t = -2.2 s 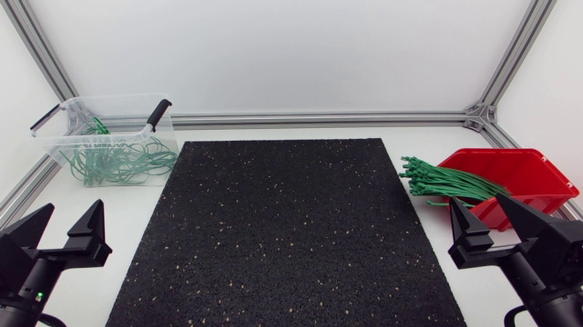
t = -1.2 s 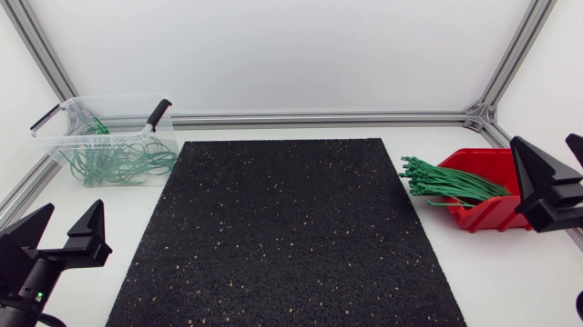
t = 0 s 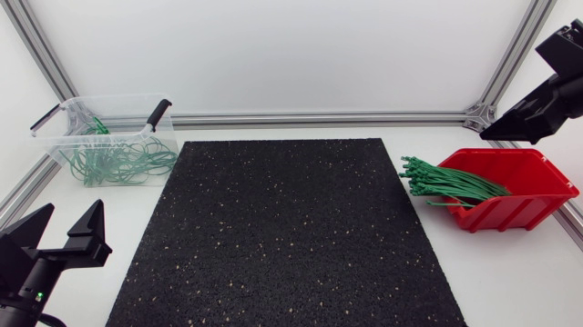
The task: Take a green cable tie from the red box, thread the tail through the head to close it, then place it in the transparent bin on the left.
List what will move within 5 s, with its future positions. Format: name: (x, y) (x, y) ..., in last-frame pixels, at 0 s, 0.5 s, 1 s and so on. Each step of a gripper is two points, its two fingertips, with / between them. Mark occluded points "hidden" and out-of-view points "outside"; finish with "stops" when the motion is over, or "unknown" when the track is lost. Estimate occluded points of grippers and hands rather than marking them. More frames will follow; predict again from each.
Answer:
green cable tie: (475, 205) (475, 205) (475, 205) (475, 205) (475, 205) (477, 204) (487, 192) (482, 173) (421, 210) (382, 235) (346, 253)
robot's left gripper: (55, 205)/(107, 202) (55, 205)/(107, 202) (55, 205)/(107, 202) (55, 205)/(107, 202) (55, 205)/(108, 202) (56, 205)/(108, 202) (58, 205)/(110, 202) (56, 204)/(108, 201) (33, 196)/(89, 191) (4, 163)/(58, 169) (64, 126)/(104, 141)
robot's right gripper: (476, 139)/(502, 118) (469, 212)/(469, 176) (449, 235)/(446, 204) (444, 221)/(444, 197) (445, 215)/(444, 204) (445, 208)/(445, 206) (459, 180)/(459, 180) (448, 139)/(448, 139) (379, 170)/(379, 170) (331, 207)/(331, 207) (314, 211)/(314, 211)

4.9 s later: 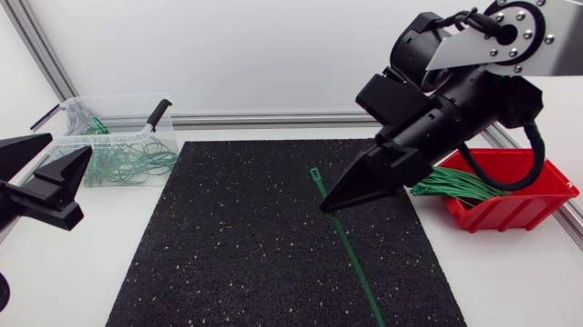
green cable tie: (352, 254) (322, 246) (308, 247) (301, 239) (295, 236) (291, 236) (286, 235) stops
robot's left gripper: (55, 136)/(97, 151) (149, 137)/(167, 152) (234, 142)/(246, 158) (271, 156)/(272, 168) (282, 156)/(283, 173) (287, 157)/(290, 173) (290, 158)/(294, 169) (289, 154)/(291, 163) (288, 153)/(290, 158) (289, 153)/(291, 157) (292, 156)/(292, 157)
robot's right gripper: (318, 213)/(318, 213) (292, 200)/(292, 200) (283, 196)/(283, 196) (283, 182)/(283, 182) (274, 178)/(274, 178) (271, 186)/(271, 186) (270, 174)/(270, 174) (274, 172)/(274, 172) stops

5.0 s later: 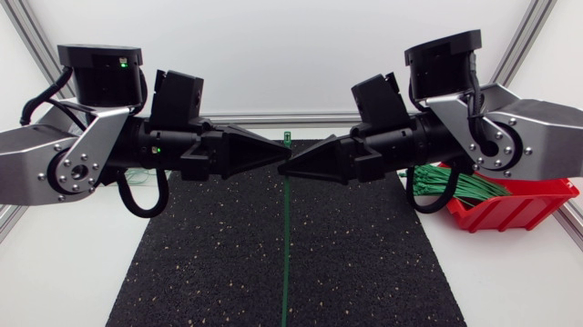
green cable tie: (286, 233) (287, 233) (255, 207) (240, 189) (239, 180) (237, 183) (235, 193) (233, 201) (234, 209) (234, 214) (235, 217)
robot's left gripper: (292, 156)/(292, 157) (291, 156)/(291, 156) (248, 131)/(248, 131) (238, 118)/(238, 118) (236, 105)/(236, 105) (243, 106)/(243, 106) (241, 116)/(241, 116) (239, 123)/(239, 123) (242, 132)/(242, 132) (244, 137)/(244, 137) (246, 139)/(246, 139)
robot's right gripper: (274, 171)/(274, 171) (275, 172)/(275, 171) (302, 183)/(309, 164) (323, 228)/(330, 193) (334, 206)/(339, 166) (329, 207)/(325, 158) (294, 218)/(276, 179) (264, 251)/(238, 231) (249, 275)/(222, 264) (238, 275)/(222, 270) (231, 276)/(224, 273)

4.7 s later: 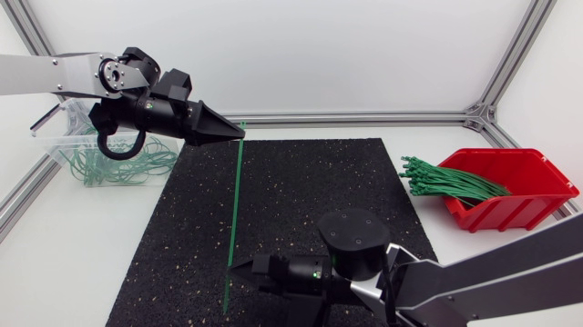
green cable tie: (234, 216) (235, 218) (242, 219) (253, 219) (257, 215) (257, 223) (263, 230) (277, 215) (291, 199) (298, 192) (295, 195)
robot's left gripper: (245, 137)/(245, 137) (247, 139)/(247, 139) (246, 142)/(246, 142) (244, 148)/(244, 148) (253, 144)/(253, 144) (256, 158)/(256, 158) (266, 156)/(266, 156) (284, 137)/(284, 137) (272, 120)/(272, 121) (278, 137)/(278, 137) (274, 137)/(274, 137)
robot's right gripper: (235, 274)/(225, 271) (229, 278)/(223, 277) (227, 277)/(227, 276) (238, 278)/(238, 278) (236, 270)/(236, 270) (232, 256)/(232, 256) (237, 227)/(237, 227) (261, 184)/(261, 184) (291, 113)/(291, 113) (269, 141)/(269, 141) (275, 134)/(275, 134)

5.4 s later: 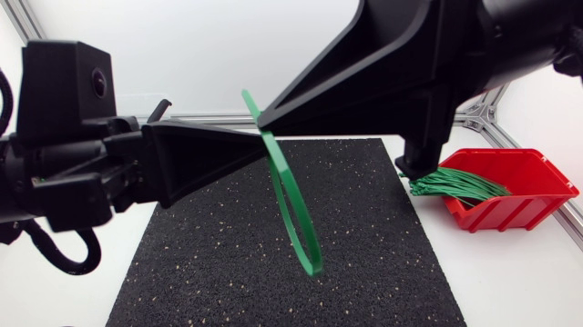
robot's right gripper: (250, 128)/(250, 128) (268, 124)/(268, 124) (270, 137)/(270, 137) (267, 149)/(267, 149) (260, 153)/(260, 153) (263, 154)/(263, 154) (270, 152)/(270, 152) (269, 150)/(269, 150) (269, 153)/(269, 153) (269, 152)/(269, 152) (267, 149)/(267, 149)

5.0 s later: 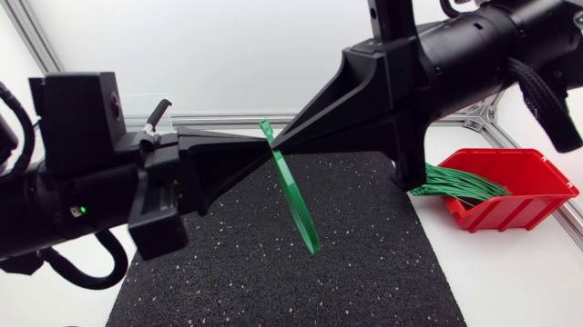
green cable tie: (293, 193) (294, 196) (295, 199) (292, 199) (289, 197) (272, 204) (274, 214) stops
robot's left gripper: (281, 149)/(281, 149) (278, 157)/(278, 157) (280, 159)/(280, 159) (288, 171)/(288, 171) (273, 167)/(273, 167) (263, 175)/(263, 175) (268, 188)/(268, 188) (269, 188)/(269, 188) (268, 194)/(268, 194) stops
robot's right gripper: (267, 149)/(267, 149) (270, 156)/(270, 156) (270, 162)/(270, 162) (278, 153)/(278, 153) (271, 146)/(278, 159) (276, 133)/(291, 166) (263, 133)/(275, 163) (246, 149)/(258, 171) (252, 154)/(260, 168) (267, 157)/(273, 170) (257, 171)/(262, 180)

